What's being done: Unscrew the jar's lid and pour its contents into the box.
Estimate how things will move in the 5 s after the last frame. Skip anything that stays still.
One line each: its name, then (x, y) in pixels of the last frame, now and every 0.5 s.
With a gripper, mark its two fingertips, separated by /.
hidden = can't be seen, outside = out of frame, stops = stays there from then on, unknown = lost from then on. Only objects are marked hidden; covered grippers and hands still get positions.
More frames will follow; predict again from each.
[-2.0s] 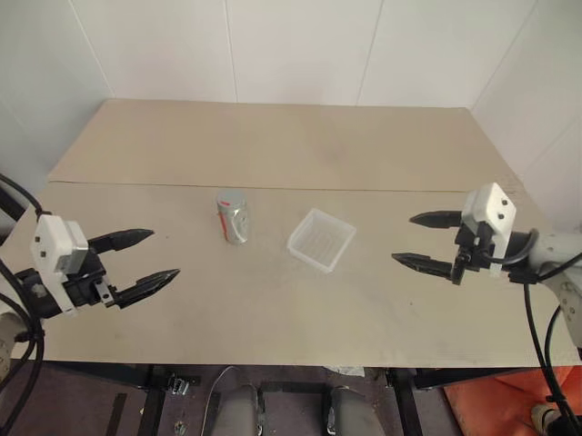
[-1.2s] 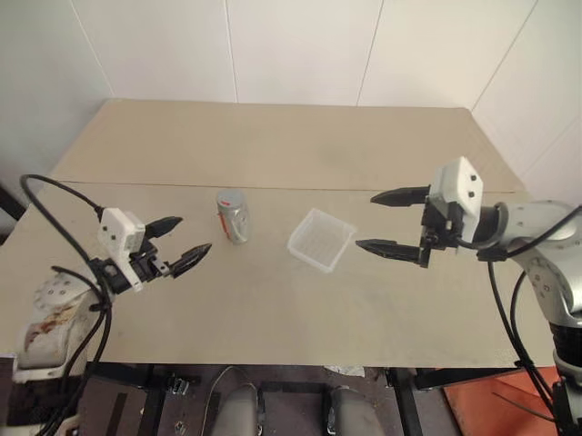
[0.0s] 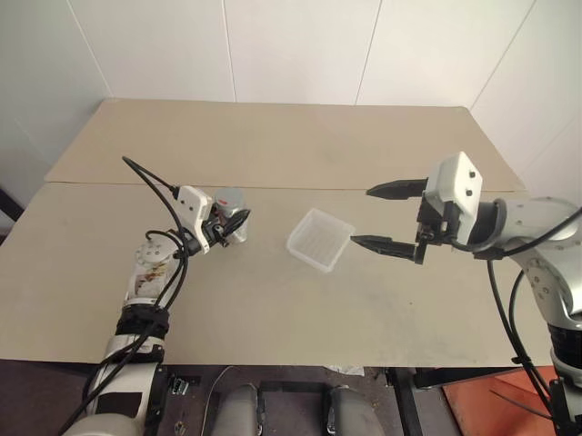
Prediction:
white plastic-wrapped jar: (232, 218) (246, 202) (265, 199) (260, 205) (253, 213) (243, 204) (255, 203) (235, 203) (242, 203) (257, 201) (248, 202)
grey lid with red mark: (228, 196) (241, 175) (261, 171) (254, 176) (246, 182) (238, 177) (250, 176) (229, 175) (236, 176) (253, 173) (246, 175)
left gripper: (231, 197)/(250, 210) (255, 181)/(266, 203) (272, 179)/(283, 202) (268, 185)/(278, 210) (263, 193)/(272, 220) (253, 183)/(264, 206) (264, 183)/(274, 205) (245, 182)/(256, 204) (252, 183)/(262, 204) (266, 180)/(277, 202) (257, 182)/(268, 204)
right gripper: (366, 193)/(350, 237) (285, 135)/(267, 185) (261, 148)/(239, 184) (256, 150)/(249, 192) (252, 152)/(262, 200) (274, 150)/(263, 194) (236, 147)/(219, 185) (254, 147)/(235, 187) (281, 134)/(262, 172) (238, 143)/(221, 178) (248, 148)/(226, 187)

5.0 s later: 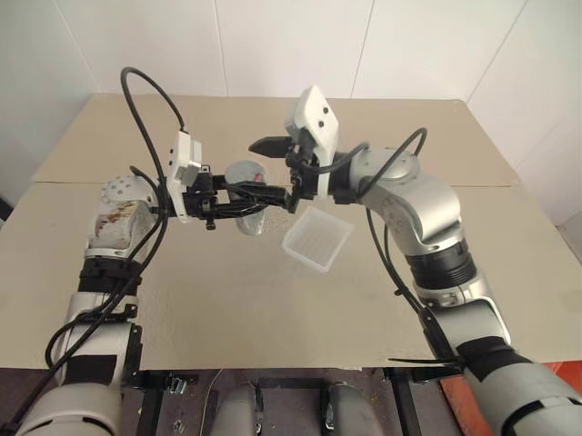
white plastic-wrapped jar: (248, 202) (235, 203) (258, 203) (251, 202) (234, 200) (233, 203) (252, 201) (249, 200) (236, 201) (238, 201) (242, 201)
grey lid with red mark: (246, 175) (229, 176) (253, 175) (246, 174) (227, 173) (226, 175) (246, 173) (245, 172) (231, 173) (233, 173) (237, 173)
left gripper: (257, 182)/(268, 204) (246, 183)/(256, 206) (267, 183)/(277, 204) (261, 183)/(272, 204) (244, 180)/(255, 203) (244, 183)/(254, 206) (262, 182)/(273, 203) (260, 180)/(271, 202) (247, 181)/(257, 203) (249, 181)/(259, 204) (252, 182)/(262, 205)
right gripper: (248, 148)/(226, 187) (302, 134)/(279, 166) (230, 134)/(212, 178) (235, 143)/(216, 182) (268, 136)/(249, 172) (291, 127)/(269, 161) (238, 143)/(217, 183) (243, 145)/(219, 183) (287, 139)/(263, 173) (273, 147)/(254, 188) (260, 149)/(240, 189)

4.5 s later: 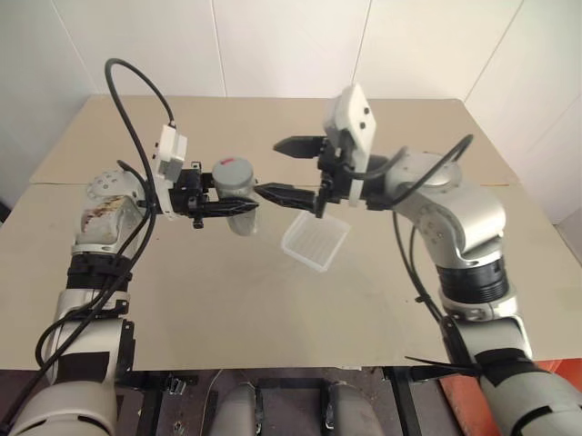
white plastic-wrapped jar: (238, 201) (242, 201) (245, 201) (246, 202) (244, 202) (243, 200) (244, 179) (281, 156) (318, 191) (302, 154) (267, 154)
grey lid with red mark: (233, 173) (237, 173) (240, 173) (240, 173) (239, 173) (271, 124) (392, 236) (393, 247) stops
left gripper: (249, 181)/(259, 204) (252, 182)/(262, 205) (255, 182)/(265, 206) (256, 183)/(266, 206) (255, 183)/(265, 206) (254, 183)/(264, 208) (251, 163)/(266, 183) (291, 153)/(297, 142) (332, 203)/(339, 200) (314, 157)/(323, 147) (266, 150)/(282, 153)
right gripper: (273, 147)/(254, 188) (260, 149)/(240, 189) (246, 151)/(226, 190) (243, 153)/(222, 190) (242, 155)/(224, 191) (264, 113)/(253, 135) (389, 228)/(377, 239) (384, 205)/(360, 229) (362, 202)/(343, 231) (364, 204)/(343, 233) (360, 201)/(337, 228)

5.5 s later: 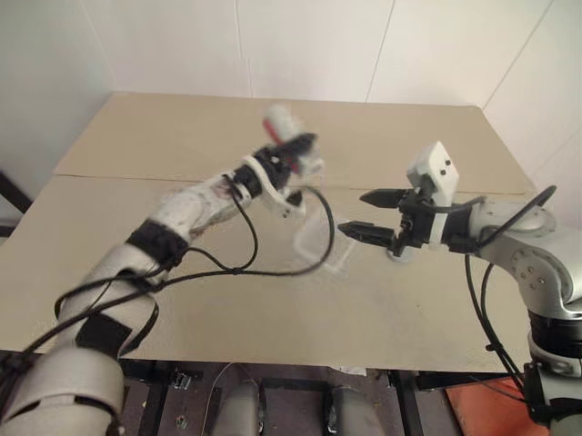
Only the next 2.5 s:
white plastic-wrapped jar: (292, 140) (338, 196) (298, 152) (255, 200) (251, 215) (253, 217)
left gripper: (309, 147)/(317, 136) (349, 211)/(357, 208) (311, 154)/(319, 143) (251, 183)/(271, 194) (242, 201)/(276, 220) (192, 224)/(215, 261)
right gripper: (359, 197)/(337, 226) (378, 205)/(356, 234) (379, 203)/(356, 231) (368, 196)/(345, 220) (367, 196)/(344, 219) (394, 214)/(374, 242)

